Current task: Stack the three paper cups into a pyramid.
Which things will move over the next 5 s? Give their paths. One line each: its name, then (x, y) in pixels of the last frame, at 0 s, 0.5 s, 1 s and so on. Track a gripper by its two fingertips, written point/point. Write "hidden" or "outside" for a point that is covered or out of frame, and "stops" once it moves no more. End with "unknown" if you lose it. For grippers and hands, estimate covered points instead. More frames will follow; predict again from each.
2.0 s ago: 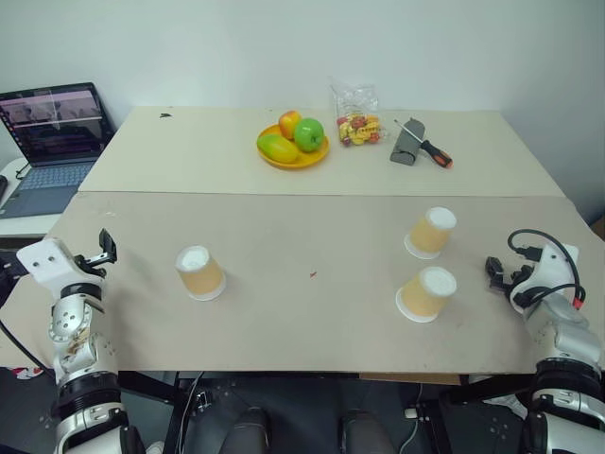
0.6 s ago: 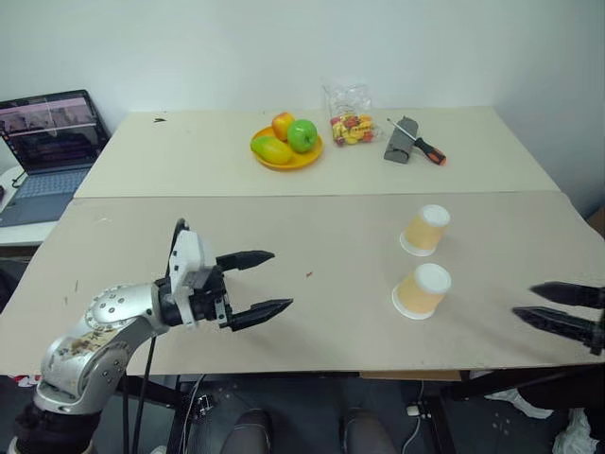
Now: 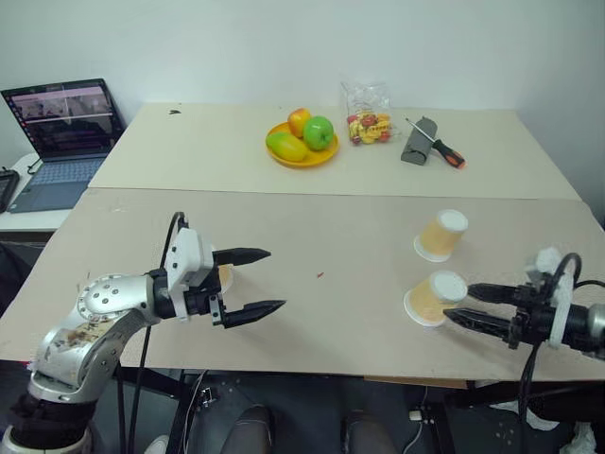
tan paper cup: (435, 298) (433, 296) (401, 271) (364, 242) (318, 243) (309, 250) (300, 256) (297, 256) stops
tan paper cup: (441, 236) (439, 235) (435, 233) (432, 231) (431, 231) (431, 230) (431, 229) (427, 227) (421, 225) stops
left gripper: (271, 253)/(286, 302) (270, 250)/(285, 297) (269, 249)/(284, 296) (268, 248)/(283, 294) (269, 249)/(284, 294) (267, 249)/(284, 294) (265, 249)/(284, 294) (267, 243)/(287, 285) (268, 236)/(290, 275) stops
right gripper: (442, 311)/(462, 289) (426, 304)/(448, 281) (398, 275)/(416, 247) (364, 245)/(381, 212) (318, 245)/(331, 207) (313, 246)/(321, 209) (307, 246)/(311, 211) (374, 242)/(393, 216) (439, 244)/(476, 231) (417, 235)/(458, 225) (419, 223)/(458, 212)

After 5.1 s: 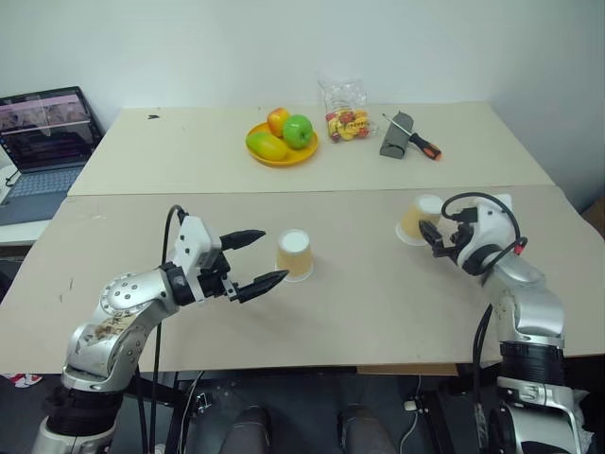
tan paper cup: (420, 220) (418, 219) (417, 219) (412, 209) (379, 217) (337, 254) (329, 256) stops
left gripper: (267, 233)/(289, 270) (264, 234)/(288, 272) (262, 233)/(287, 270) (260, 232)/(286, 270) (262, 232)/(287, 270) (261, 232)/(286, 270) (256, 232)/(282, 270) (254, 230)/(280, 269) (254, 230)/(280, 269) (225, 224)/(263, 250) (181, 239)/(231, 249)
right gripper: (420, 220)/(458, 210) (411, 207)/(450, 197) (408, 205)/(444, 195) (404, 193)/(433, 182) (371, 205)/(394, 189) (328, 247)/(345, 224) (319, 251)/(334, 227) (319, 246)/(334, 219) (320, 236)/(338, 205) (333, 230)/(345, 187) (345, 232)/(356, 189)

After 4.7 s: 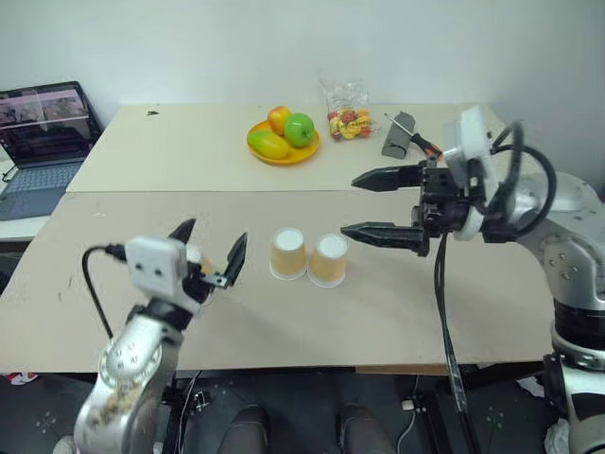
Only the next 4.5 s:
tan paper cup: (195, 270) (198, 268) (199, 268) (202, 266) (243, 228) (302, 192) (315, 204) (315, 214) (316, 221) (317, 223)
left gripper: (196, 219)/(247, 232) (171, 253)/(220, 261) (171, 255)/(218, 262) (182, 243)/(221, 250) (228, 199)/(260, 214) (294, 155)/(319, 183) (315, 169)/(332, 200) (319, 180)/(334, 213) (323, 179)/(334, 215) (246, 103)/(275, 122)
right gripper: (340, 230)/(351, 184) (348, 233)/(359, 193) (358, 240)/(369, 205) (365, 241)/(380, 208) (367, 238)/(385, 209) (367, 238)/(389, 212) (373, 234)/(400, 210) (379, 232)/(407, 209) (380, 232)/(409, 209) (383, 230)/(412, 209)

